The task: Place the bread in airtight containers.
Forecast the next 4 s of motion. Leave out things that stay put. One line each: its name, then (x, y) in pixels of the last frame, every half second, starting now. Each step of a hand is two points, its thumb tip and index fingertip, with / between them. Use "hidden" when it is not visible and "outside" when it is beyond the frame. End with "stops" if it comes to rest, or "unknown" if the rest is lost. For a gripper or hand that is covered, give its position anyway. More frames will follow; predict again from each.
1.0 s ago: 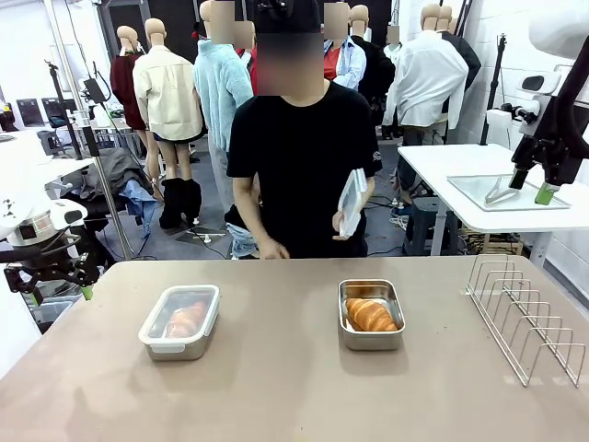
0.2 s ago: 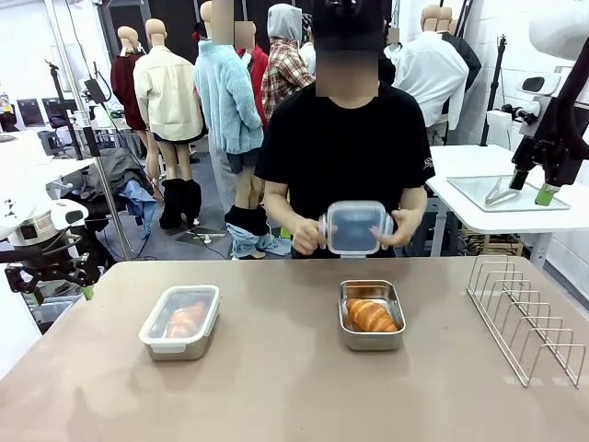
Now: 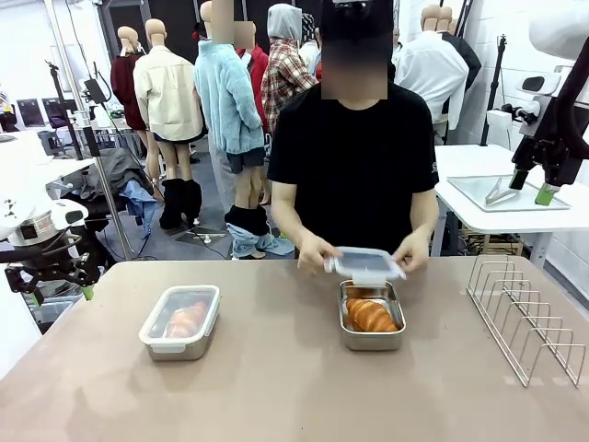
clear plastic lid with white rim: (364, 263) (368, 289) (371, 304) stops
hand on the left: (341, 253)/(329, 265) (345, 283)/(329, 292) (348, 300)/(333, 309) (349, 298)/(342, 314) (362, 304)/(360, 326) (383, 320)/(382, 343) (366, 299)/(367, 317) (298, 259)/(291, 265) outside
hand on the right: (392, 260)/(399, 270) (397, 283)/(407, 292) (397, 298)/(411, 308) (389, 300)/(410, 314) (377, 293)/(392, 308) (367, 280)/(366, 292) (370, 270)/(374, 283) (375, 257)/(383, 263) outside

